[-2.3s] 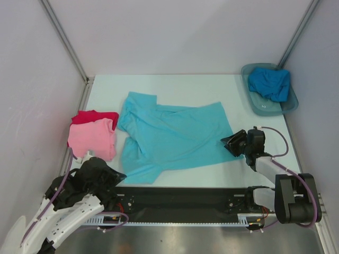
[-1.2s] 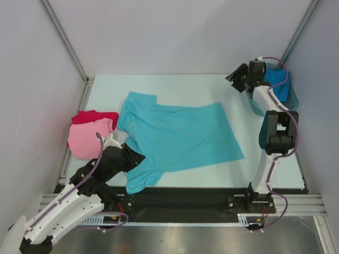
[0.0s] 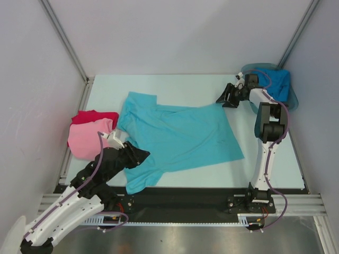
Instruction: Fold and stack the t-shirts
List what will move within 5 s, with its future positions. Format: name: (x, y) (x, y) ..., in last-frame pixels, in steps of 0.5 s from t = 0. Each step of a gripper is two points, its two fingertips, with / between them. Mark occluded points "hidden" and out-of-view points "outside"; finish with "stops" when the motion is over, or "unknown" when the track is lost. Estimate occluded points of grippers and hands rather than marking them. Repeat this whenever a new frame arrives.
turquoise t-shirt: (174, 138) (174, 138) (174, 138) (178, 135) (182, 131) (187, 127) (193, 121) stops
robot's left gripper: (145, 154)/(149, 153) (143, 155)/(147, 154) (142, 154)/(146, 153) (141, 154)/(145, 153) (142, 154)/(145, 153) (143, 155)/(146, 154) (143, 154)/(147, 153) (144, 153)/(148, 152) (147, 150)/(151, 149) (156, 157)/(160, 156) (160, 160)/(164, 159)
robot's right gripper: (217, 102)/(223, 106) (219, 103)/(225, 107) (213, 103)/(218, 106) (217, 106)/(217, 106) (223, 100)/(223, 100) (236, 88)/(236, 88) (243, 81)/(243, 81) (230, 74)/(236, 80) (240, 69)/(247, 76) (243, 98)/(250, 107) (244, 112)/(250, 121)

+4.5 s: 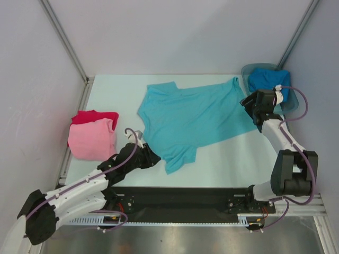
turquoise t-shirt: (194, 119) (194, 119) (194, 119) (194, 119) (194, 119) (194, 119) (194, 119) (194, 119) (193, 120) (191, 123) (189, 125)
robot's left gripper: (156, 158)/(160, 158) (160, 160)/(164, 159) (163, 161)/(167, 161) (166, 161)/(170, 160) (168, 160)/(171, 160) (166, 158)/(169, 158) (164, 161)/(168, 160) (166, 161)/(170, 160) (167, 162)/(167, 162) (150, 162)/(150, 162) (145, 164)/(145, 164)
robot's right gripper: (243, 100)/(250, 109) (244, 113)/(250, 122) (255, 125)/(259, 136) (256, 123)/(260, 133) (259, 121)/(261, 129) (259, 127)/(259, 127) (258, 127)/(258, 127) (258, 127)/(258, 127) (258, 128)/(258, 128) (256, 139)/(256, 139) (251, 144)/(251, 144)

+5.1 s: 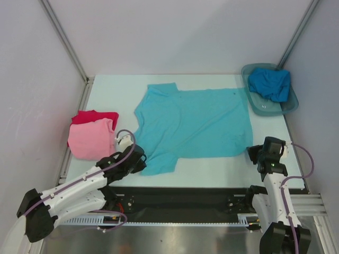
robot's left gripper: (144, 163)/(144, 163) (137, 167)/(138, 166) (134, 169)/(141, 165) (142, 160)/(151, 159) (143, 158)/(153, 158) (141, 162)/(150, 161) (135, 168)/(145, 166) (129, 170)/(139, 167) (130, 169)/(140, 166) (133, 170)/(142, 167) (140, 169)/(140, 169)
robot's right gripper: (248, 148)/(248, 148) (247, 156)/(247, 156) (241, 147)/(247, 160) (222, 145)/(232, 151) (234, 144)/(245, 154) (237, 151)/(248, 163) (239, 153)/(248, 166) (244, 153)/(251, 167) (247, 156)/(250, 162) (247, 157)/(248, 160) (247, 158)/(247, 158)

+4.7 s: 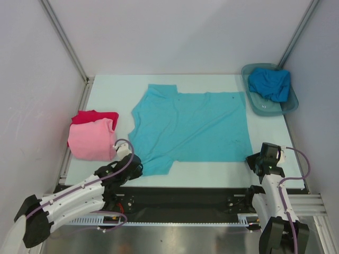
turquoise t-shirt: (186, 129) (186, 129) (187, 127) (187, 126) (187, 123) (187, 122) stops
robot's left gripper: (139, 170)/(141, 169) (139, 169)/(139, 169) (137, 158)/(137, 158) (129, 158)/(129, 158) (135, 148)/(135, 148) (129, 138)/(129, 138) (134, 132)/(134, 132) (128, 132)/(139, 127) (135, 118)/(145, 113) (138, 140)/(148, 136) (150, 99)/(160, 94)
robot's right gripper: (247, 158)/(248, 159) (248, 157)/(248, 157) (249, 154)/(249, 154) (252, 151)/(252, 151) (250, 144)/(250, 144) (249, 139)/(249, 139) (249, 134)/(249, 134) (245, 125)/(249, 135) (244, 106)/(249, 116) (240, 124)/(245, 135) (237, 97)/(243, 107)

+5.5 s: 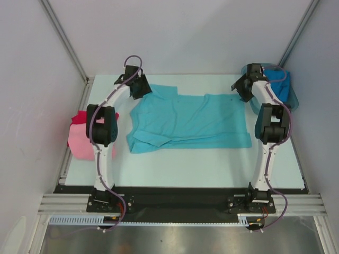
robot's left gripper: (143, 96)/(152, 92) (139, 96)/(148, 93) (140, 102)/(147, 99) (141, 102)/(148, 100) (142, 103)/(146, 102) (142, 106)/(145, 104) (143, 104)/(143, 104) (140, 105)/(140, 105) (134, 102)/(134, 102) (132, 100)/(132, 100) (133, 103)/(133, 103)
robot's right gripper: (234, 91)/(241, 99) (235, 95)/(244, 102) (232, 101)/(242, 106) (230, 104)/(241, 109) (234, 105)/(245, 110) (235, 105)/(246, 110) (230, 103)/(240, 108) (230, 103)/(239, 108) (229, 105)/(238, 110) (228, 103)/(238, 109) (232, 95)/(242, 100)

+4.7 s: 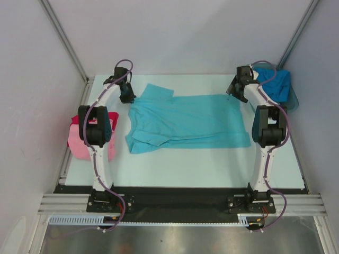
robot's left gripper: (133, 102)/(133, 102) (133, 103)/(133, 103) (133, 107)/(134, 106) (130, 103)/(138, 100) (133, 101)/(141, 98) (136, 101)/(143, 98) (137, 102)/(143, 99) (138, 103)/(144, 100) (139, 105)/(143, 104) (140, 106)/(140, 106) (139, 102)/(139, 102)
robot's right gripper: (231, 95)/(241, 100) (231, 99)/(241, 104) (230, 98)/(241, 103) (230, 98)/(240, 103) (230, 97)/(240, 102) (231, 97)/(241, 101) (232, 96)/(242, 101) (229, 97)/(239, 102) (231, 99)/(238, 102) (238, 101)/(238, 101) (238, 104)/(238, 104)

